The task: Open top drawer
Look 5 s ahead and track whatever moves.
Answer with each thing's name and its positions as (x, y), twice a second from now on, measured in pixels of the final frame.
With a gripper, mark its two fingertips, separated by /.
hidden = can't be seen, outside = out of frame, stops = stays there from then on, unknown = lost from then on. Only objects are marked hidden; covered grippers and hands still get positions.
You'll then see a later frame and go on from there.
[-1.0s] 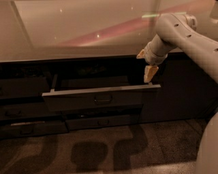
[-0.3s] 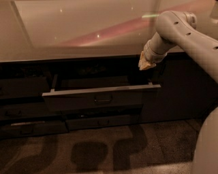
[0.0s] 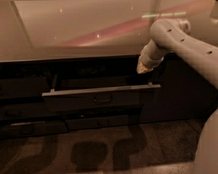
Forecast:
dark gray drawer: (102, 91) (102, 91) (102, 91) (102, 93) (102, 94) (102, 97) (103, 103) (104, 113) (106, 125) (107, 130) (107, 130)
green snack bag: (91, 69) (91, 69) (91, 70) (91, 71) (91, 73) (91, 76) (91, 81) (92, 91) (92, 105) (93, 112) (93, 112)
robot gripper: (137, 70)/(139, 73) (132, 80)/(134, 83) (130, 84)/(132, 87) (131, 85)/(133, 88) (131, 86)/(133, 89) (131, 89)/(134, 94) (131, 93)/(136, 103) (133, 95)/(145, 120) (139, 108)/(154, 142) (142, 115)/(158, 152) (142, 115)/(155, 145)

